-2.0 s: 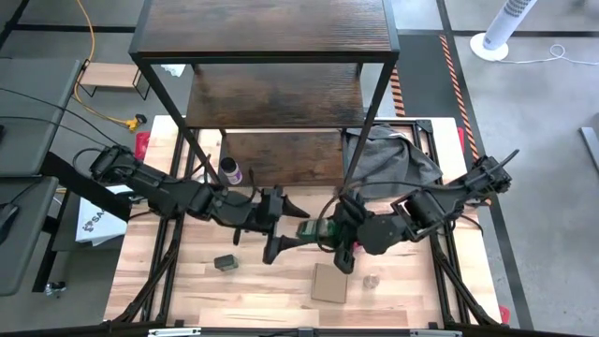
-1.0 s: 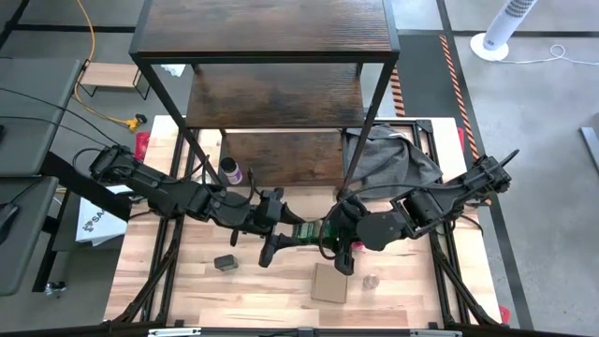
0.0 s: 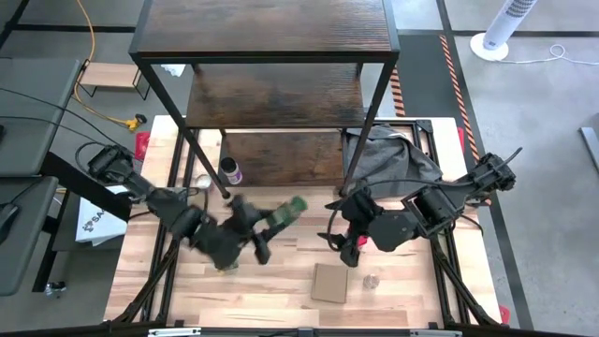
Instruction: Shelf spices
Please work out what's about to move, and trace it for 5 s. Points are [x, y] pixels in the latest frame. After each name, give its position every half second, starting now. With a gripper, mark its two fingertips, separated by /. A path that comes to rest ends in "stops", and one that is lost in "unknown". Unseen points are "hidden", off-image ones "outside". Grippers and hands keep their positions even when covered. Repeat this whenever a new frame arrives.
green-capped spice bottle: [286, 213] [255, 200] [250, 182] [262, 184] [271, 189] [279, 194] [287, 193] [277, 190] [257, 174] [257, 164] [263, 163]
robot's left gripper: [279, 212]/[286, 225] [251, 204]/[258, 210] [245, 183]/[255, 189] [256, 186]/[266, 191] [267, 197]/[278, 204] [272, 202]/[283, 209] [287, 196]/[297, 204] [272, 193]/[283, 200] [255, 174]/[266, 178] [253, 164]/[264, 167] [251, 164]/[268, 168]
robot's right gripper: [319, 234]/[325, 208] [319, 232]/[326, 208] [319, 215]/[329, 192] [290, 209]/[297, 192] [290, 185]/[290, 185] [295, 186]/[295, 186] [295, 185]/[295, 185] [304, 181]/[304, 181] [314, 177]/[314, 177] stops

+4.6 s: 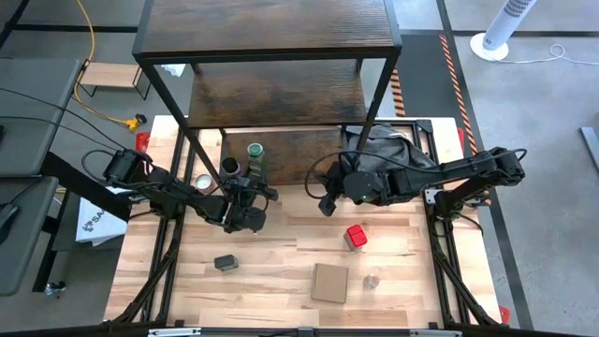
green-capped spice bottle: [256, 162] [265, 163] [273, 165] [280, 165] [282, 164] [283, 163] [287, 180] [292, 219] [288, 218] [291, 227] [276, 214]
purple spice jar with black cap: [233, 170] [235, 167] [238, 163] [239, 160] [237, 158] stops
robot's left gripper: [253, 163]/[264, 166] [250, 163]/[269, 168] [259, 163]/[276, 169] [276, 151]/[292, 162] [274, 153]/[290, 163] [275, 160]/[290, 167] [280, 173]/[289, 178] [289, 215]/[293, 227] [283, 219]/[285, 232] [290, 228]/[292, 240] [304, 228]/[307, 240]
robot's right gripper: [314, 176]/[314, 176] [314, 177]/[314, 177] [313, 177]/[313, 177] [312, 178]/[312, 178] [318, 171]/[318, 171] [318, 174]/[318, 174] [318, 175]/[318, 175] [325, 215]/[325, 215] [307, 225]/[307, 224] stops

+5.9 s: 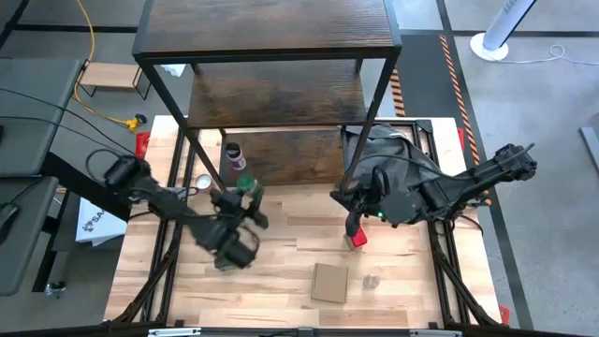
green-capped spice bottle: [248, 190] [252, 173] [256, 166] stops
robot's left gripper: [251, 183]/[261, 188] [252, 166]/[263, 169] [254, 160]/[265, 161] [254, 163]/[265, 164] [248, 163]/[270, 165] [243, 180]/[263, 193] [215, 242]/[223, 264] [210, 248]/[213, 273] [217, 252]/[218, 278] stops
robot's right gripper: [329, 194]/[329, 194] [333, 195]/[333, 195] [333, 196]/[333, 196] [333, 196]/[333, 196] [333, 196]/[333, 196] [332, 197]/[332, 197] [331, 201]/[331, 201] [331, 225]/[331, 225] [346, 247]/[346, 247] [357, 252]/[357, 252] [346, 254]/[354, 244]

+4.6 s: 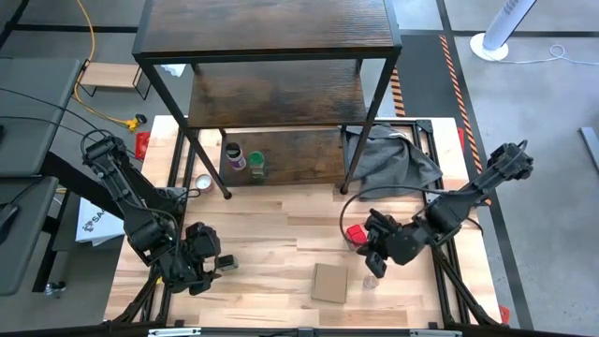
red-lidded spice container: [355, 238] [355, 238] hidden hidden [333, 239] hidden hidden hidden [296, 164] stops
robot's left gripper: [217, 251]/[220, 276] [215, 251]/[219, 276] [211, 255]/[215, 279] [211, 255]/[215, 279] [206, 274]/[207, 298] [214, 259]/[218, 281] [224, 254]/[230, 275] [224, 255]/[230, 276] [225, 251]/[231, 272] [228, 246]/[237, 265] [234, 259]/[244, 277]
robot's right gripper: [357, 252]/[358, 252] [343, 248]/[355, 237] [348, 237]/[365, 227] [343, 241]/[360, 233] [330, 243]/[340, 236] [291, 189]/[301, 182] [290, 169]/[300, 163] [287, 167]/[304, 157] [297, 164]/[312, 151] [317, 167]/[317, 167] [300, 171]/[300, 171]

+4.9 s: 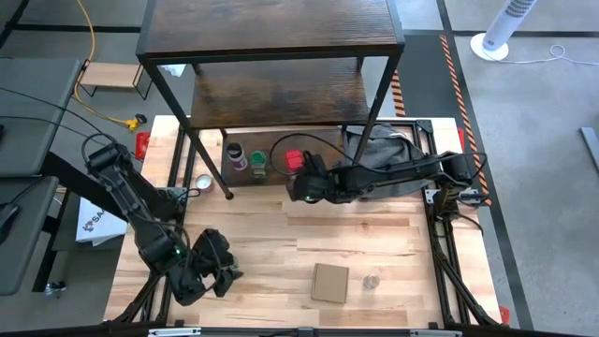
dark green spice tin: [226, 263] hidden [226, 263] [226, 263] [226, 263] hidden [277, 257] [287, 245] [299, 229] [305, 221] [310, 225]
robot's left gripper: [232, 255]/[242, 273] [241, 272]/[250, 290] [217, 273]/[222, 295] [220, 245]/[221, 268] [223, 251]/[224, 274] [225, 258]/[228, 278] [249, 256]/[251, 263] [287, 231]/[287, 240] [295, 225]/[295, 233] [308, 216]/[309, 225] [305, 220]/[305, 229]
robot's right gripper: [304, 172]/[304, 172] [295, 175]/[295, 175] [325, 212]/[325, 212] [350, 249]/[352, 244] [372, 265]/[382, 255] [373, 277]/[383, 267] [345, 270]/[353, 259] [307, 259]/[308, 243] [308, 237]/[310, 220] [307, 231]/[308, 214] [308, 233]/[308, 225]

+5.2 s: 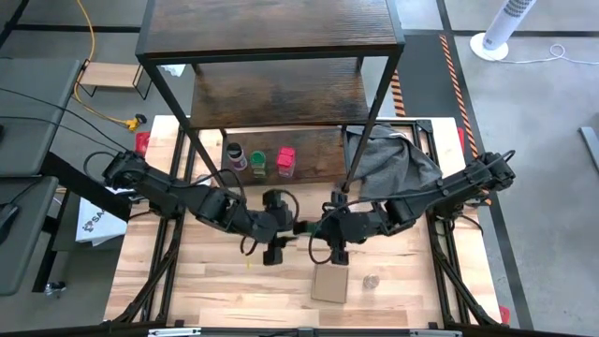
dark green spice tin: [312, 228] [321, 242] [315, 183] [312, 166] [315, 163] [313, 165] [308, 172] stops
robot's left gripper: [297, 224]/[298, 237] [252, 233]/[259, 247] [231, 237]/[236, 246] [232, 248]/[235, 258] [230, 249]/[233, 260] [230, 249]/[233, 260] [230, 249]/[233, 260] [229, 251]/[231, 263] [227, 253]/[229, 265] [228, 256]/[231, 266] [243, 262]/[249, 270]
robot's right gripper: [313, 235]/[313, 227] [320, 251]/[322, 244] [309, 184]/[315, 181] [308, 168]/[314, 166] [311, 163]/[318, 162] [305, 164]/[319, 162] [294, 179]/[311, 173] [296, 185]/[312, 177] [311, 223]/[324, 210] [366, 283]/[376, 267] [371, 290]/[379, 272]

